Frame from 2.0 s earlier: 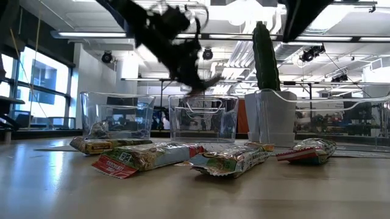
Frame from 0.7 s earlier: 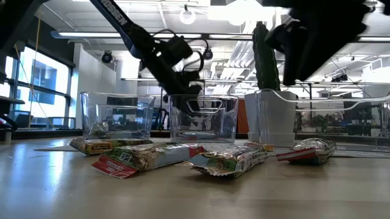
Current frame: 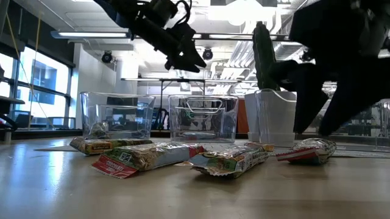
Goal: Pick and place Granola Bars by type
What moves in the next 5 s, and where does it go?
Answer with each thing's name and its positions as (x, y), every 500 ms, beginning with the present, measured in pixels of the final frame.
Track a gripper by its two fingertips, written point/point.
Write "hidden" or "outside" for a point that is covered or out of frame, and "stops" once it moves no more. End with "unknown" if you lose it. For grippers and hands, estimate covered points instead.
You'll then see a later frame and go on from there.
red-ended granola bar: (310, 151) (313, 151) (314, 150) (238, 70) (200, 64) (201, 91) (201, 100) (200, 134) (199, 134) (199, 134) hidden
robot's left gripper: (200, 71)/(206, 66) (200, 71)/(206, 65) (200, 71)/(206, 66) (195, 30)/(199, 21) (180, 7)/outside (173, 24)/(175, 11) (171, 27)/(173, 15) (171, 28)/(173, 15) (165, 33)/(167, 19) stops
robot's right gripper: (317, 134)/(298, 130) (327, 150)/(306, 146) (315, 147)/(311, 147) (230, 66)/(230, 67) (195, 62)/(195, 62) (196, 89)/(196, 88) (197, 95)/(197, 94) (196, 98)/(198, 96) (188, 29)/(184, 33) (185, 96)/(168, 95) (178, 144)/(162, 142)

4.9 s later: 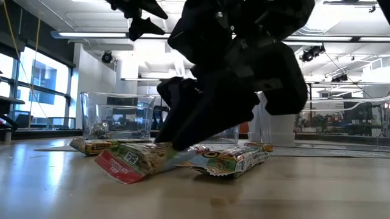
red-ended chocolate chip granola bar: (151, 159) (154, 157) (155, 110) (191, 75) (209, 106) (210, 120) (207, 136) stops
robot's left gripper: (165, 33)/(168, 18) (165, 33)/(168, 18) (165, 33)/(167, 19) (165, 33)/(168, 19) (164, 35)/(166, 20) (163, 35)/(166, 21) (147, 47)/(150, 33) (145, 50)/(148, 37) stops
robot's right gripper: (176, 144)/(161, 142) (180, 147)/(166, 145) (165, 105)/(164, 105) (198, 60)/(198, 59) (213, 108)/(212, 108) (209, 112)/(207, 111) (206, 57)/(203, 55) (315, 31)/(309, 38) outside outside outside

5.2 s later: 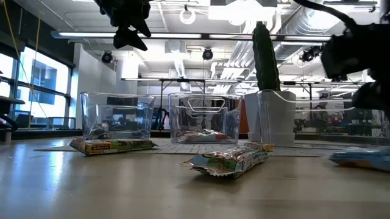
blue and orange granola bar: (374, 159) (358, 160) stops
blue and red granola bar: hidden hidden hidden hidden hidden hidden hidden (203, 108) (202, 109) (194, 127) (194, 127)
robot's left gripper: (147, 49)/(150, 37) (147, 49)/(150, 37) (147, 49)/(150, 37) (147, 49)/(150, 37) (147, 49)/(150, 37) (147, 49)/(150, 37) (151, 46)/(154, 33) (151, 47)/(154, 34) (151, 47)/(153, 35) (127, 58)/(133, 45) (29, 36)/(42, 26)
robot's right gripper: outside (372, 146)/(372, 146) (372, 144)/(368, 146) outside/(382, 149) outside outside/(379, 156) (208, 62)/(209, 61) (197, 104)/(197, 103) (199, 106)/(200, 105) (198, 87)/(200, 85) (204, 20)/(205, 22)

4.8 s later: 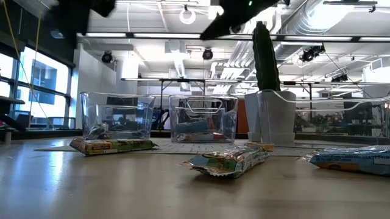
pale and brown granola bar: hidden hidden hidden hidden hidden (56, 34) (169, 41) (257, 51) (279, 71) (281, 90) (284, 110)
robot's left gripper: (78, 49)/(87, 37) outside outside outside outside (38, 55)/(41, 48) (201, 14)/(204, 9) (263, 30)/(265, 26) (287, 78)/(291, 76) (284, 86)/(288, 85) (285, 92)/(291, 90)
robot's right gripper: (199, 39)/(201, 40) (207, 25)/(208, 27) (210, 36)/(211, 37) (210, 36)/(211, 37) (210, 34)/(210, 36) (243, 4)/(237, 15) (360, 10)/(346, 26) outside outside outside outside

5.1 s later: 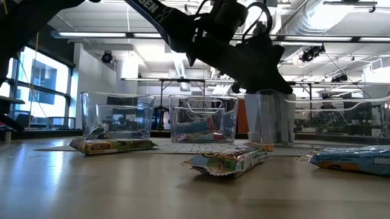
pale and brown granola bar: (285, 114) (284, 129) (283, 141) stops
green and yellow granola bar: (113, 146) (113, 146) (113, 146) (113, 146) (113, 146) (112, 145) (171, 90) (254, 30) (286, 68) (287, 93) (292, 106)
robot's left gripper: (284, 93)/(291, 90) (269, 29)/(277, 24) (191, 33)/(192, 21) (126, 102)/(127, 97) (125, 135)/(129, 134) (127, 153)/(131, 154) (172, 108)/(174, 105) (271, 5)/outside (291, 63)/(298, 58) (289, 91)/(296, 88) (289, 92)/(300, 88)
robot's right gripper: outside outside (335, 28)/(321, 34) (344, 78)/(329, 81) (344, 76)/(329, 80) (337, 74)/(322, 77) (371, 60)/(349, 70) outside/(381, 27) outside outside outside

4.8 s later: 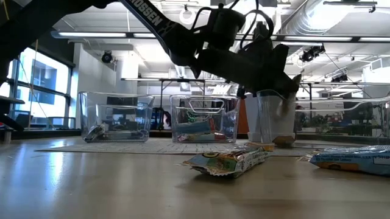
blue and orange granola bar: (358, 160) (358, 160) (358, 160) (358, 160) (358, 160) (358, 160) (347, 126) (329, 70) (338, 103) (348, 139) (348, 139)
green and yellow granola bar: (288, 97) (297, 119) (301, 136) stops
robot's left gripper: (291, 92)/(298, 88) (290, 62)/(302, 55) (260, 3)/outside outside (221, 16)/(225, 10) (215, 24)/(219, 16) (215, 24)/(219, 17) (215, 23)/(219, 16) (214, 24)/(218, 18) (212, 26)/(216, 20) (205, 32)/(209, 26)
robot's right gripper: outside outside outside outside/(358, 40) outside/(379, 142) outside/(373, 167) outside/(379, 175) (338, 64)/(334, 66) (324, 98)/(325, 97) (334, 109)/(336, 109) (377, 13)/(375, 27)

